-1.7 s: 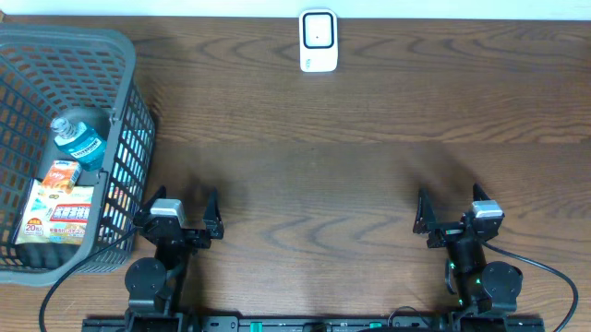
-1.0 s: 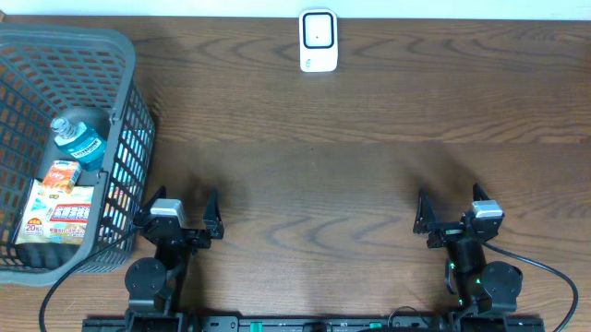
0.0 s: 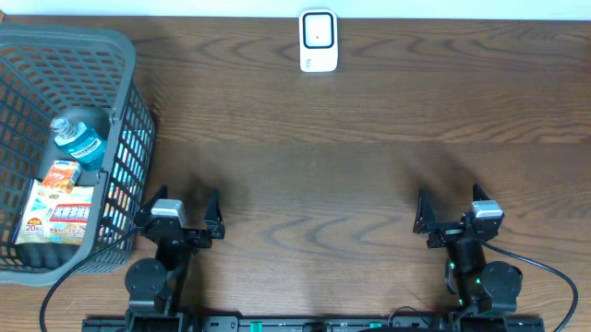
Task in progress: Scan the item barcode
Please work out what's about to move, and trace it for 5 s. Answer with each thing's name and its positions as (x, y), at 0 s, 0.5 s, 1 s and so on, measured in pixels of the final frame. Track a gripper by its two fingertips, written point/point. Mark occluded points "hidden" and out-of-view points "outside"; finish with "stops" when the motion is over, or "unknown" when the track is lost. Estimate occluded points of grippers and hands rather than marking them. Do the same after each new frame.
robot's left gripper: (168, 186)/(215, 189) (179, 183)/(227, 194) (167, 183)/(217, 190) (167, 163)/(220, 180) (59, 84)/(114, 43) (32, 124)/(38, 66) (71, 141)/(60, 93) (88, 144)/(83, 118) (78, 134)/(78, 125) (62, 152)/(61, 106) (67, 154)/(53, 110)

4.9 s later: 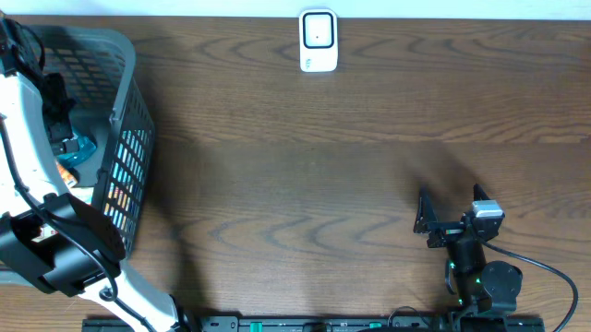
blue mouthwash bottle: (71, 143) (72, 144) (73, 146) (59, 131) (31, 91) (144, 101) (256, 135) (283, 152) (300, 154) (319, 147) (318, 147)
robot's left gripper: (66, 153)/(55, 108) (57, 147)/(36, 104) (57, 160)/(42, 129) (54, 147)/(50, 132) outside (159, 93)/(168, 73) (242, 123)/(257, 113) (270, 141)/(285, 136) (293, 136)/(308, 134) (309, 130)/(325, 129) (310, 129)/(326, 127)

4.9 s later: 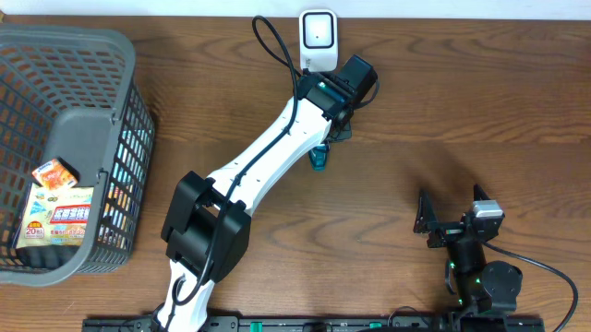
small orange tissue pack: (55, 175) (55, 175) (55, 175) (55, 175) (55, 175) hidden hidden hidden (63, 164) (63, 164) hidden
robot's left gripper: (309, 130)/(325, 128) (299, 136)/(331, 132) (291, 113)/(339, 113) outside/(51, 36) (22, 184)/(37, 140) (80, 229)/(96, 193) (91, 223)/(91, 222) (84, 210)/(84, 208) (40, 178)/(40, 168) (63, 219)/(72, 177) (67, 222)/(80, 199)

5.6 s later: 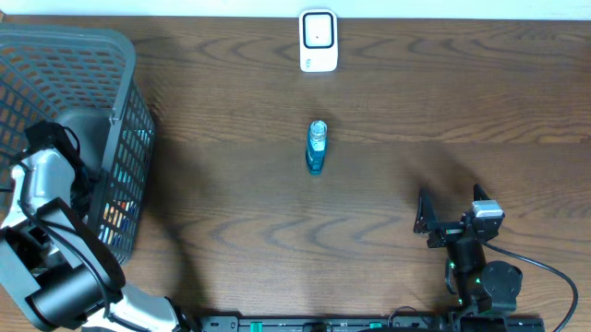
pale yellow printed bag: (69, 214) (67, 212) (61, 159) (89, 103) (194, 118) (258, 135) (270, 149) stops
robot's left gripper: (69, 236)/(90, 205) (74, 224)/(76, 222) (59, 147)/(60, 145) (87, 104)/(88, 103) (184, 103)/(186, 103) (251, 122)/(253, 122) (270, 140)/(272, 140) (192, 96)/(236, 79) (22, 115)/(57, 68) (35, 173)/(52, 129) (56, 192)/(67, 152)

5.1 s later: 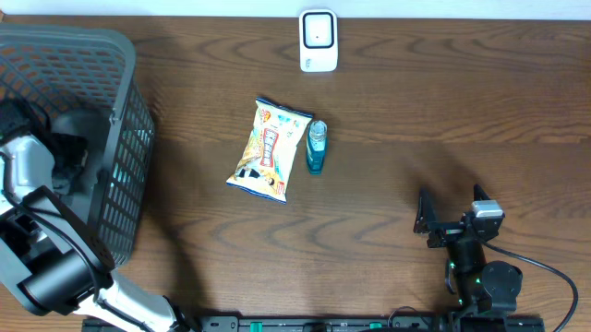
small orange tissue pack: (66, 159) (66, 159) hidden (92, 141) (176, 128) (259, 114) (334, 112) (363, 146) (363, 159) hidden hidden
robot's left gripper: (65, 193)/(76, 154) (70, 179)/(75, 160) (73, 168)/(74, 166) (60, 129)/(60, 127) (94, 78)/(95, 76) (254, 90)/(257, 89) (325, 125)/(327, 125) (351, 155)/(353, 157) (352, 162)/(354, 162) (340, 171)/(366, 176) (338, 180)/(366, 185)

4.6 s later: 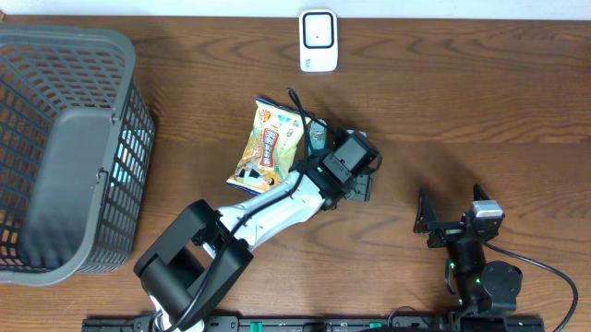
robot's left gripper: (342, 174)/(368, 179) (332, 182)/(360, 185) (303, 169)/(337, 170) (231, 140)/(279, 132) (179, 96)/(240, 85) (136, 69)/(202, 52) (19, 98)/(66, 48) (35, 144)/(49, 92) (67, 149)/(84, 106) (65, 148)/(105, 124) (76, 156)/(117, 140)

